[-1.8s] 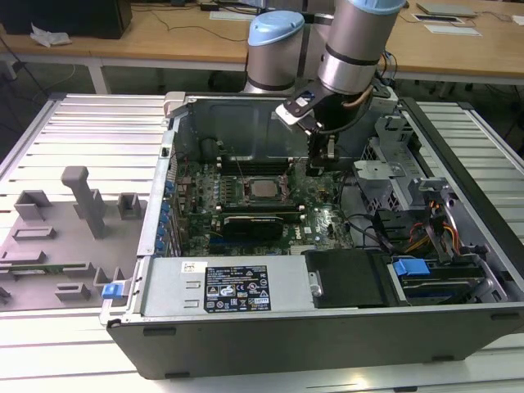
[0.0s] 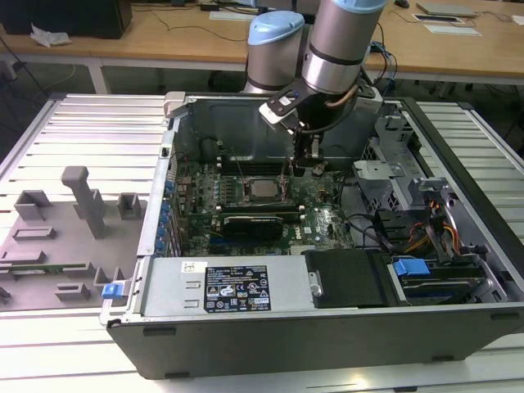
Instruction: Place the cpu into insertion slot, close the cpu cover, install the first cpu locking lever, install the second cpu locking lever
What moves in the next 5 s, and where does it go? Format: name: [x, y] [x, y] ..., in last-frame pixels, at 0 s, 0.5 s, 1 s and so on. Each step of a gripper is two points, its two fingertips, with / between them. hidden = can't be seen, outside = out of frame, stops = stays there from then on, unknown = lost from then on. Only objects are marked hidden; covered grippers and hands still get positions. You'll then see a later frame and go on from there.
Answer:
metal CPU cover: [283, 179] [279, 181] [275, 184] [270, 186] [266, 189] stops
gripper: [295, 175]/[295, 175] [290, 175]/[290, 175] [287, 175]/[287, 175] [282, 175]/[282, 175] [275, 176]/[275, 176] [271, 178]/[271, 178] [265, 180]/[265, 180] stops

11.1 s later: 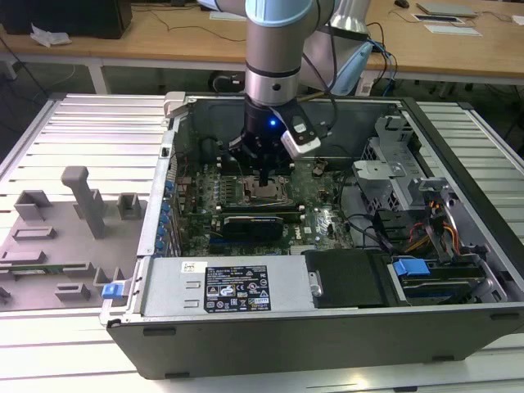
gripper: [263, 184]/[263, 184] [262, 187]/[262, 187] [257, 189]/[257, 189] [250, 191]/[250, 191] [248, 193]/[248, 193] [249, 193]/[249, 193] [249, 192]/[249, 192] [249, 190]/[249, 190] [250, 190]/[250, 190] [254, 189]/[254, 189] [254, 188]/[254, 188]

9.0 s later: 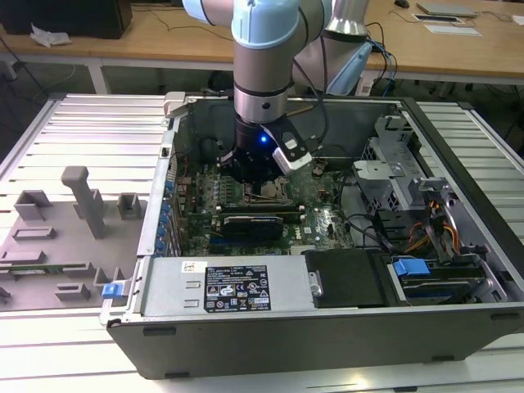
gripper: [256, 195]/[256, 195] [256, 195]/[256, 195] [257, 192]/[257, 192] [261, 191]/[261, 191] [261, 189]/[261, 189] [261, 188]/[261, 188] [266, 187]/[266, 187] [269, 185]/[268, 185] [271, 186]/[271, 186] stops

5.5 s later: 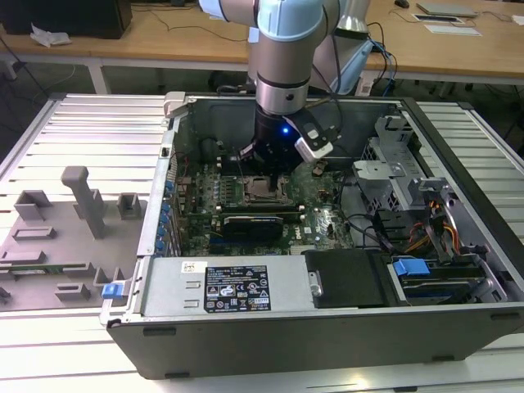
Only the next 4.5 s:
gripper: [272, 187]/[272, 187] [272, 185]/[272, 186] [264, 186]/[263, 186] [256, 186]/[256, 186] [252, 187]/[252, 187] [250, 187]/[250, 187] [251, 187]/[250, 187] [252, 187]/[252, 187] [252, 184]/[252, 184] [254, 183]/[254, 183]

